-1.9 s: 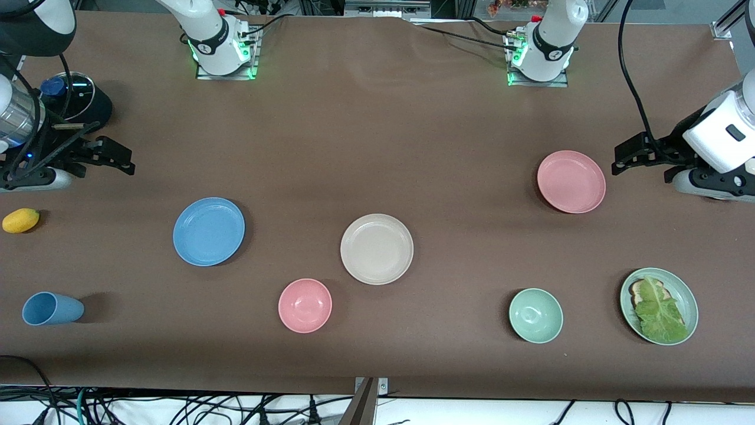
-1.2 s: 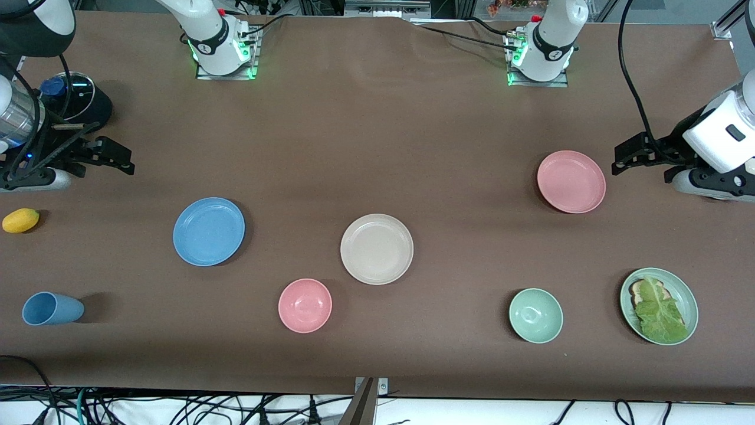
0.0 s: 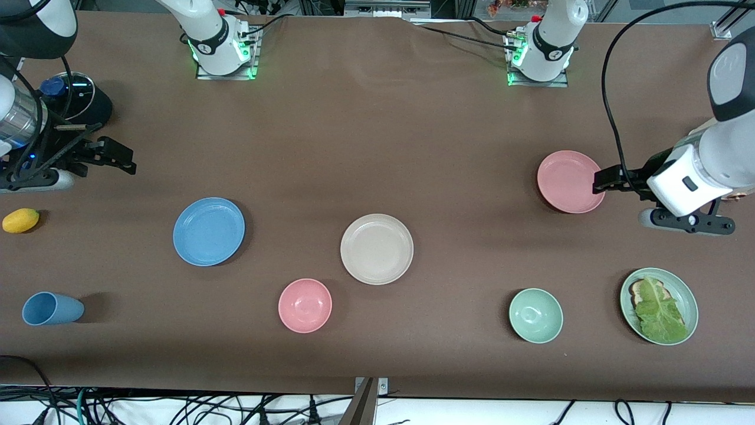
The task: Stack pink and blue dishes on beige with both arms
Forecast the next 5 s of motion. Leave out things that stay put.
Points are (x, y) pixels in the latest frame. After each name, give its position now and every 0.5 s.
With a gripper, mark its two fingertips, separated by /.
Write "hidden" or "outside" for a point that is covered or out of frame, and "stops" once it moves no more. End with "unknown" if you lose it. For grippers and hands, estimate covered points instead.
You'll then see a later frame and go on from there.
robot's left gripper: (596, 188)/(640, 194) (618, 196)/(658, 197) (614, 194)/(653, 194) (613, 181)/(648, 182) (612, 181)/(642, 183) (616, 187)/(642, 191) (607, 191)/(632, 195) (598, 189)/(621, 192) (592, 187)/(615, 190) (588, 186)/(610, 190) (589, 188)/(599, 190)
robot's right gripper: (87, 173)/(132, 170) (88, 173)/(132, 170) (89, 173)/(133, 171) (90, 174)/(134, 172) (91, 177)/(134, 175) (89, 186)/(133, 184) (97, 184)/(142, 181) (101, 174)/(146, 171) stops

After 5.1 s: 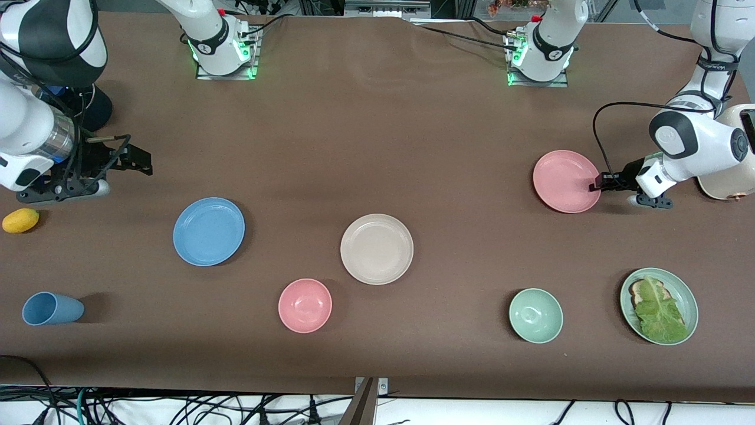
pink plate: (566, 181) (562, 187) (531, 196) (501, 205) (452, 221) (407, 230) (387, 239) (382, 245) (379, 248) stops
robot's left gripper: (591, 188)/(598, 189) (595, 189)/(596, 189) (621, 193)/(622, 193) (558, 204)/(560, 204) (485, 217)/(487, 216) (439, 219)/(440, 219) (415, 226)/(417, 226) (411, 233)/(413, 232) (408, 235)/(416, 232) (416, 245)/(435, 239) (455, 249)/(478, 245)
robot's right gripper: (106, 177)/(148, 171) (107, 177)/(149, 172) (109, 184)/(151, 179) (117, 205)/(157, 200) (139, 210)/(175, 206) (150, 222)/(183, 220) (154, 231)/(186, 229) (156, 236)/(184, 233) (165, 236)/(180, 234) (173, 236)/(177, 235) (175, 234)/(177, 234)

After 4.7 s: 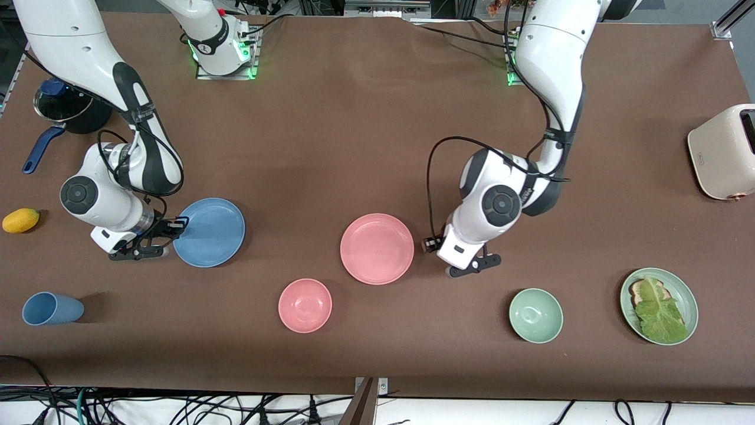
blue plate: (209, 231) (218, 230) (226, 228) (275, 231) (324, 234) (372, 237) (377, 244) stops
robot's left gripper: (429, 248)/(450, 242) (472, 249)/(497, 247) (526, 255)/(553, 256) (564, 253)/(593, 256) (584, 239)/(618, 245) (620, 206)/(657, 212) (634, 153)/(672, 162) (659, 140)/(703, 149) (636, 130)/(686, 142) (648, 129)/(699, 140) (659, 119)/(712, 130)
robot's right gripper: (174, 235)/(176, 235) (174, 232)/(176, 232) (184, 228)/(186, 228) (259, 218)/(261, 219) (328, 220)/(330, 221) (339, 227)/(341, 227) (342, 234)/(343, 234) (333, 235)/(348, 238) (313, 220)/(344, 227) (248, 208)/(288, 214) (114, 170)/(160, 167)

